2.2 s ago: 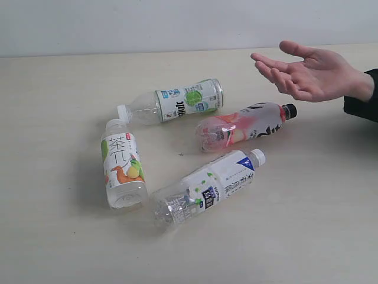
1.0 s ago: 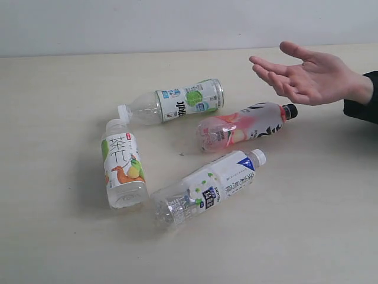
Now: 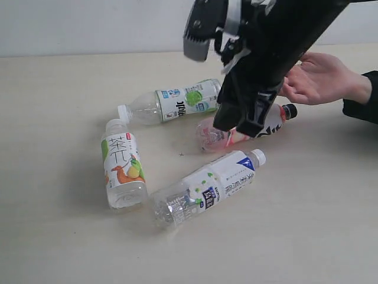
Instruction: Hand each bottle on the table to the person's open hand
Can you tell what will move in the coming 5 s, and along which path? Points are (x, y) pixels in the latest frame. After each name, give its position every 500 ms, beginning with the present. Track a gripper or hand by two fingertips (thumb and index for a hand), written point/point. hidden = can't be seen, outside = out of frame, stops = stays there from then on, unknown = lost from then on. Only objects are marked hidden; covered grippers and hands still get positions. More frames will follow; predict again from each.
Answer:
clear bottle with white and blue label: (207, 188) (207, 188) (207, 188) (207, 188) (211, 195) (215, 202) (245, 193) (293, 127) (339, 48) (313, 86) (306, 90)
person's hand: (280, 47)/(249, 60) (280, 48)/(249, 60) (280, 48)/(249, 61) (280, 49)/(249, 61) (280, 49)/(249, 62) (279, 50)/(249, 63) (279, 52)/(248, 66) (278, 54)/(247, 69) (279, 56)/(248, 71) (289, 64)/(254, 75) (289, 65)/(255, 73)
robot's right gripper: (219, 131)/(222, 106) (202, 175)/(186, 132) (201, 202)/(183, 160) (202, 215)/(185, 175) (202, 222)/(188, 185) (199, 228)/(187, 194) (221, 223)/(224, 185) (250, 137)/(272, 106) (308, 28)/(346, 13) (277, 80)/(309, 70) (272, 83)/(303, 73)

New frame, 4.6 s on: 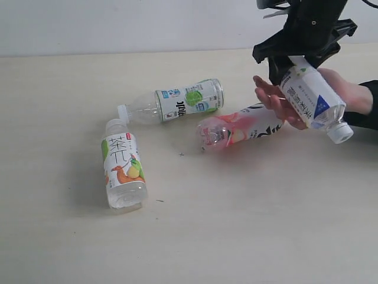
person's hand: (289, 66)/(254, 78) (289, 65)/(256, 72) (289, 63)/(250, 73) outside outside outside outside outside outside outside (279, 70)/(236, 97)
robot's right gripper: (274, 84)/(305, 74) (271, 83)/(305, 72) (262, 75)/(310, 59) (277, 8)/outside outside (317, 115)/(318, 114) (339, 183)/(339, 183) (354, 172)/(354, 172) (357, 167)/(358, 167) (357, 167)/(358, 167) (359, 165)/(360, 164)

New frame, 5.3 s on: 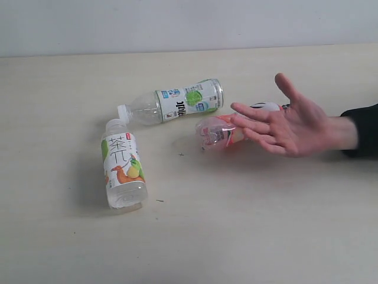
pink bottle with black cap: (244, 126) (244, 126) (244, 126) (244, 126) (244, 126) (244, 125) (243, 123) (247, 124) (255, 115) (277, 86) (294, 55)
person's hand: (278, 75)/(232, 105) (279, 83)/(230, 126) (281, 82)/(230, 129) (281, 83)/(231, 131) (282, 83)/(231, 132) (282, 84)/(232, 133) (282, 84)/(233, 135) (284, 84)/(234, 138) (290, 82)/(234, 137) (280, 89)/(232, 129) (266, 93)/(230, 114)
robot's right gripper: (376, 142)/(377, 142) outside outside (256, 70)/(255, 63) (243, 102)/(239, 72) (245, 123)/(240, 94) (244, 133)/(239, 105) (246, 142)/(241, 122) (253, 138)/(248, 118) (270, 100)/(265, 76) (286, 68)/(297, 41)

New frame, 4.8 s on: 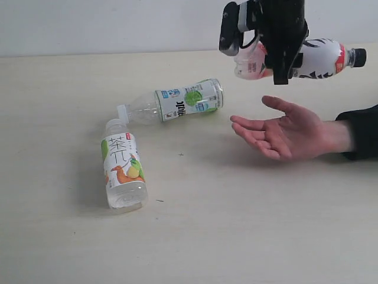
pink bottle with black cap: (297, 60) (290, 48) (292, 104) (301, 126) (303, 138) (296, 142) (291, 143) (289, 142) (282, 127) hidden hidden
person's hand: (263, 99)/(230, 118) (271, 85)/(230, 107) (275, 93)/(229, 111) (277, 94)/(231, 111) (280, 97)/(235, 113) (282, 98)/(239, 122) (282, 97)/(239, 127) (282, 94)/(238, 120) (277, 99)/(233, 131) outside outside
robot's right gripper: (286, 79)/(288, 52) (269, 61)/(293, 39) (265, 107)/(293, 94) (274, 112)/(305, 101) (281, 144)/(311, 132) (269, 142)/(298, 132) (263, 144)/(301, 131) (267, 142)/(311, 124) (285, 63)/(287, 62) (342, 111)/(342, 111) outside

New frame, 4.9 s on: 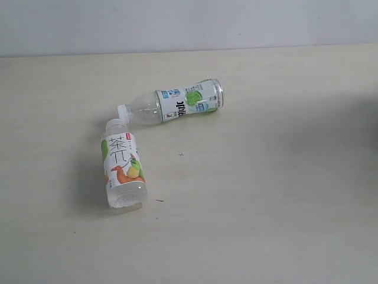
person's hand: outside outside outside outside outside outside (369, 9)/(361, 21) (313, 42)/(289, 62) (262, 73)/(224, 101) (258, 78)/(221, 105) (258, 79)/(221, 108)
robot's right gripper: outside outside outside outside outside outside outside outside outside (249, 132)/(274, 124) (191, 102)/(216, 96)

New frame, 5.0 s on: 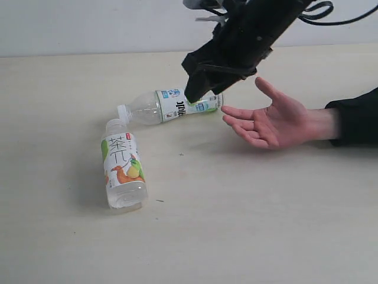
clear bottle with lime label: (174, 104) (174, 104) (174, 104) (174, 104) (174, 104) (175, 105) (170, 86) (197, 54) (247, 35) (283, 82) (276, 107)
robot's right gripper: (188, 101)/(212, 94) (201, 92)/(204, 59) (195, 106)/(189, 72) (192, 114)/(185, 79) (190, 119)/(183, 84) (191, 120)/(184, 95) (188, 111)/(182, 85) (192, 60)/(197, 30) (245, 46)/(266, 19) (263, 104)/(289, 85) (261, 124)/(288, 108)

